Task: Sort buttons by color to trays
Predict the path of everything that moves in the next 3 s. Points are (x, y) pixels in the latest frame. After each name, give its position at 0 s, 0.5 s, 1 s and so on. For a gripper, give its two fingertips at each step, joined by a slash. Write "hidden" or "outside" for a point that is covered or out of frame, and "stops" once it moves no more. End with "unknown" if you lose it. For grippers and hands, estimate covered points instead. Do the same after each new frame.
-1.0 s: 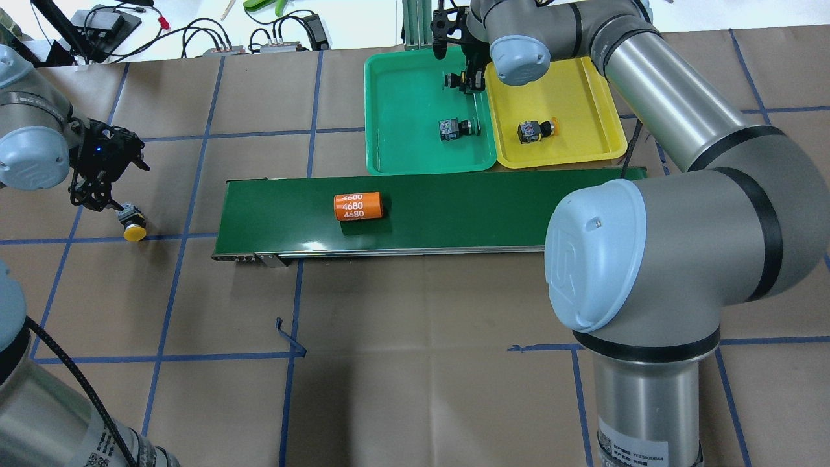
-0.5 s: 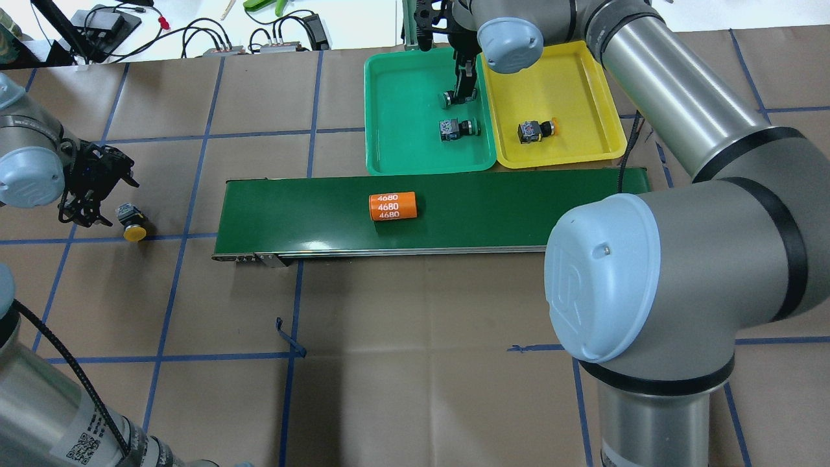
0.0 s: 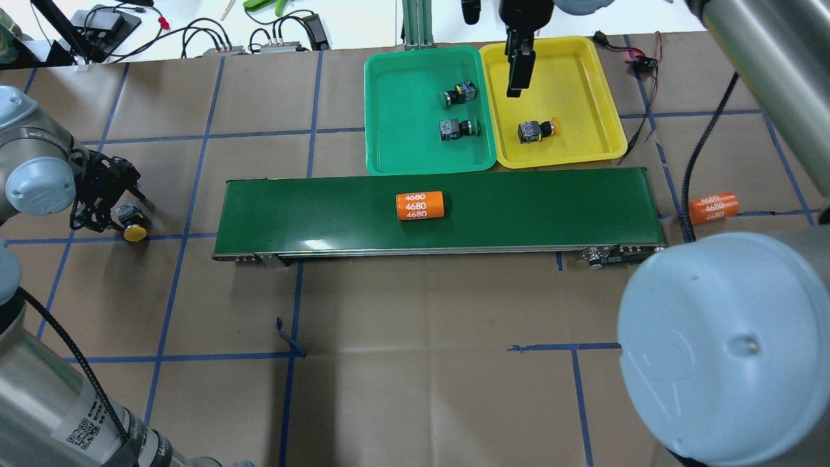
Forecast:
orange cylinder marked 4680: (420, 205) (444, 206) (475, 205) (501, 203) (528, 202) (549, 202) (581, 201)
robot's left gripper: (143, 201)/(124, 230) (140, 207)/(129, 223) (132, 212)/(132, 213) stops
robot's right gripper: (512, 95)/(511, 56) (562, 158)/(558, 115) (563, 182)/(560, 136) (564, 183)/(560, 136) (568, 180)/(562, 134) (565, 165)/(560, 116) (567, 161)/(563, 110)

